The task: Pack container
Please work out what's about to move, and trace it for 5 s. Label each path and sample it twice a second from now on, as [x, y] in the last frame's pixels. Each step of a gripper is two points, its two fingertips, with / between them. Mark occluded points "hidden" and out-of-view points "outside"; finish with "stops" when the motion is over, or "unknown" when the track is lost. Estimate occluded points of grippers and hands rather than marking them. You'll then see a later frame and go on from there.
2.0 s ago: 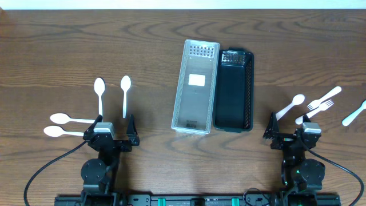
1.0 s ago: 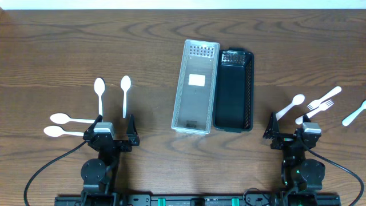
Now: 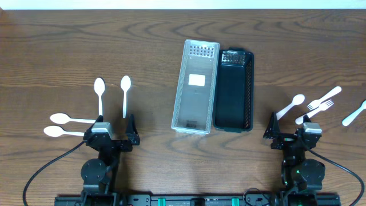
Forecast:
black plastic basket: [234, 90] [234, 90] [234, 90] [234, 90] [231, 89] [227, 88] stops
robot's left gripper: [102, 117]/[131, 115] [91, 92]/[123, 88] [95, 82]/[127, 78] [96, 94]/[128, 91] [96, 99]/[128, 96] stops
robot's right gripper: [274, 112]/[303, 116] [282, 96]/[316, 100] [271, 65]/[303, 65] [267, 78]/[274, 78] [253, 80]/[261, 81] [246, 77]/[255, 79] [286, 91]/[298, 104] [298, 91]/[310, 105] [297, 92]/[310, 106] [294, 87]/[310, 101] [293, 85]/[310, 99]

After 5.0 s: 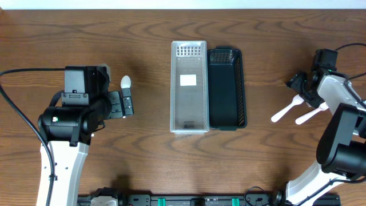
white spoon with wide handle: [289, 107] [289, 107] [288, 107] [287, 107] [286, 104] [270, 99] [237, 96] [224, 95] stops
robot's right gripper: [293, 85]/[310, 99] [286, 89]/[304, 101] [289, 92]/[300, 101] [292, 94]/[298, 99] [291, 97]/[297, 102] [270, 52]/[278, 55] [222, 74]/[230, 74] [221, 71]/[237, 71] [317, 57]/[346, 77] [327, 72]/[349, 92] [312, 77]/[333, 94]

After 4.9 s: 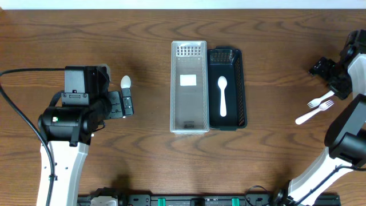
white plastic fork: [324, 98] [324, 98] [324, 98] [324, 98] [324, 98] [321, 93] [320, 90] [288, 82] [257, 73] [227, 86] [221, 89]
robot's right gripper: [313, 76]/[335, 93] [308, 81]/[329, 97] [307, 81]/[328, 98] [307, 80]/[328, 97] [305, 86]/[325, 101] [311, 91]/[318, 96] [313, 92]/[316, 94] [311, 91]/[313, 92] [265, 56]/[267, 57] [221, 86]/[232, 86] [236, 66]/[253, 69]

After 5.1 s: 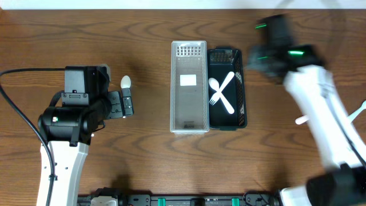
white plastic fork: [316, 113] [316, 113] [316, 113] [316, 113] [307, 105] [298, 97] [283, 91] [246, 94] [223, 96] stops
robot's right gripper: [264, 55]/[282, 62] [322, 86]/[338, 106] [307, 101]/[322, 118] [307, 99]/[320, 114] [311, 105]/[315, 110] [312, 109]/[313, 110] [277, 61]/[279, 61] [226, 78]/[231, 78] [237, 58]/[263, 65] [363, 71]/outside outside

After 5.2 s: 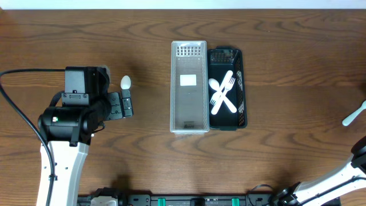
pale green plastic fork: [359, 111] [359, 111] [359, 111] [359, 111] [358, 110] [357, 109] [353, 102] [320, 71] [240, 70] [223, 96] [226, 108]
robot's right gripper: outside outside [358, 95]/outside [357, 94]/outside [363, 99]/outside [365, 100]/outside [362, 100]/outside [315, 42]/[322, 44] [230, 51]/[236, 51] [216, 78]/[225, 78] [239, 45]/[262, 48]

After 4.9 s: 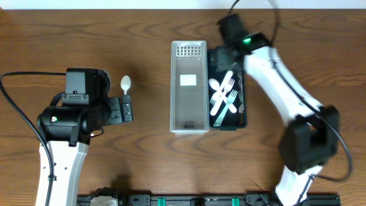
white spoon with thin handle: [125, 95] [125, 95] [125, 95] [125, 95] [125, 95] [126, 95] [125, 97] [168, 74] [188, 86] [194, 97] [194, 97]
robot's left gripper: [95, 110]/[127, 106] [88, 68]/[120, 64] [110, 84]/[136, 83] [113, 95]/[137, 94] [116, 97]/[134, 96] [125, 96]/[126, 96] [125, 98]/[125, 98] [169, 69]/[170, 69] [187, 84]/[188, 84] [169, 81]/[185, 81] [66, 75]/[95, 64]
robot's right gripper: [224, 60]/[241, 61] [289, 57]/[321, 67] [288, 75]/[318, 84] [293, 76]/[323, 86] stops

